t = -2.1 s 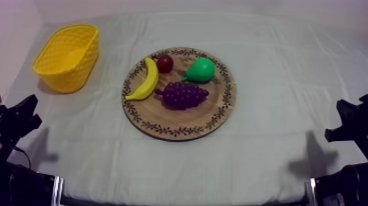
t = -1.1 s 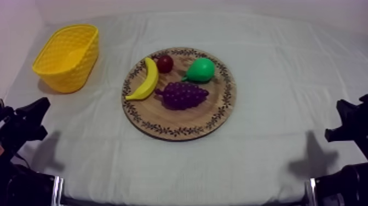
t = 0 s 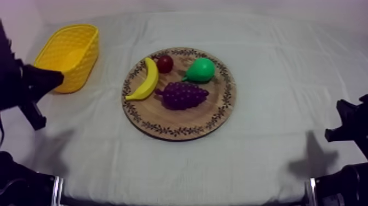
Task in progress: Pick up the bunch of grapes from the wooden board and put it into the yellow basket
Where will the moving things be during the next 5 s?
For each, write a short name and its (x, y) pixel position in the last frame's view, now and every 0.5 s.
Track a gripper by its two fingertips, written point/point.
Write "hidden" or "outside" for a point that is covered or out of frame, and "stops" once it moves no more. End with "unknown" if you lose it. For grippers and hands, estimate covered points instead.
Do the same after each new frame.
purple bunch of grapes: (183, 96) (183, 96) (183, 96) (183, 96) (183, 96) (183, 96) (183, 96) (183, 96) (182, 94) (179, 91) (178, 79)
robot's left gripper: (61, 82)/(61, 82) (99, 63)/(99, 63) (150, 60)/(150, 61) (177, 65)/(178, 68) (174, 59)/(183, 81) (175, 63)/(186, 97) (173, 70)/(185, 102) (174, 75)/(186, 105) (171, 78)/(183, 106) (172, 82)/(182, 104) (168, 71)/(180, 95)

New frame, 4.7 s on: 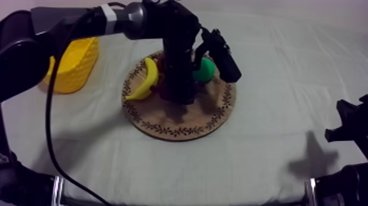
purple bunch of grapes: (178, 89) (178, 73) (181, 60) (144, 34) (103, 22) (87, 26) (78, 33) (69, 41) (72, 54) stops
robot's left gripper: (171, 80)/(182, 103) (169, 63)/(181, 89) (170, 51)/(185, 78) (136, 29)/(153, 49) (95, 20)/(114, 32) (61, 22)/(80, 29) (52, 28)/(72, 31) (59, 41)/(78, 43) (55, 52)/(79, 54) (52, 48)/(77, 49) (45, 38)/(62, 38)

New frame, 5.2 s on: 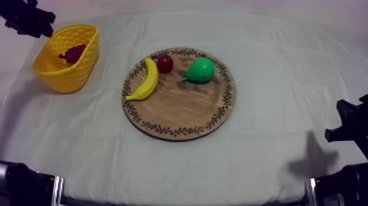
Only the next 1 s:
robot's left gripper: (38, 37)/(52, 37) (24, 45)/(29, 45) (28, 76)/(28, 76)

